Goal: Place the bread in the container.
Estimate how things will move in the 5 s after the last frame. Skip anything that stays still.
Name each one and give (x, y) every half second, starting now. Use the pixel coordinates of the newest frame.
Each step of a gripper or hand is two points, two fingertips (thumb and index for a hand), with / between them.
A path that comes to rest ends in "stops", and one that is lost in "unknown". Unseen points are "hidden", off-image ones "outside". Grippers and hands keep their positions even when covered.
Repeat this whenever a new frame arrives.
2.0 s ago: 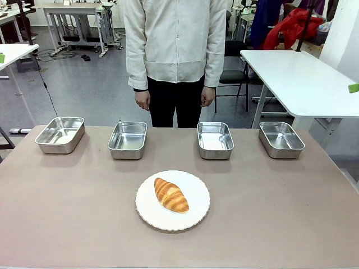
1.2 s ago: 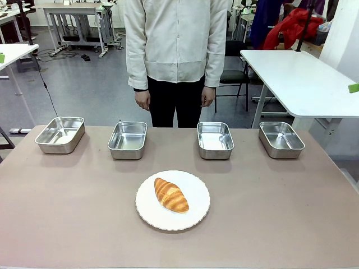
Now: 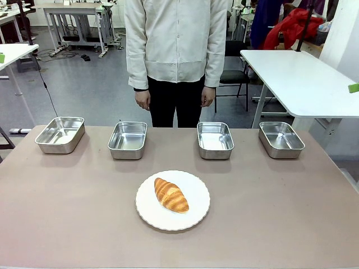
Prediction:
hand on the left: (149, 106)/(149, 110) (149, 107)/(149, 111) (149, 107)/(149, 111) (148, 108)/(148, 112) (145, 110)/(143, 117) (140, 114)/(135, 120) stops
hand on the right: (203, 104)/(201, 106) (203, 104)/(201, 107) (203, 104)/(201, 107) (203, 104)/(202, 107) (204, 103)/(203, 106) (211, 103)/(210, 106) (220, 103)/(218, 107) (222, 105)/(220, 108) (218, 106)/(216, 110) (205, 104)/(204, 107) (202, 103)/(201, 105)
robot's left gripper: (2, 59)/outside (2, 59)/outside (2, 59)/outside (2, 59)/outside (2, 59)/outside (2, 59)/outside (2, 59)/outside (2, 59)/outside (2, 59)/outside (30, 52)/(23, 50) (100, 79)/(87, 79)

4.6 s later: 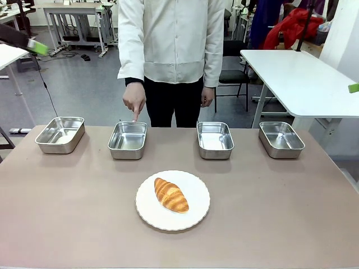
robot's left gripper: (43, 52)/(35, 50) (111, 92)/(95, 93) (125, 113)/(105, 115) (135, 115)/(112, 118) (179, 145)/(148, 153) (188, 164)/(157, 174) (187, 163)/(157, 173) (189, 184)/(162, 196) (190, 196)/(162, 208) (186, 198)/(159, 209) (184, 196)/(158, 207)

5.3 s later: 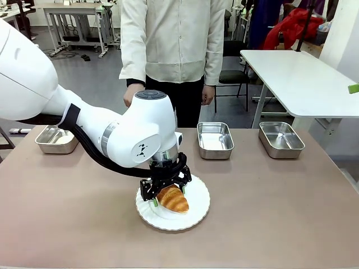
golden croissant: (171, 196) (173, 196) (173, 196) (159, 163) (131, 127) (121, 128) (124, 134) (126, 135) (128, 139) (131, 142) (131, 142)
robot's left gripper: (181, 197)/(159, 206) (181, 196)/(160, 204) (178, 198)/(164, 204) (165, 168)/(153, 173) (139, 130)/(127, 132) (129, 130)/(119, 130) (134, 136)/(125, 136) (135, 137)/(126, 137) (137, 140)/(126, 139) (141, 138)/(121, 137) (141, 138)/(120, 137)

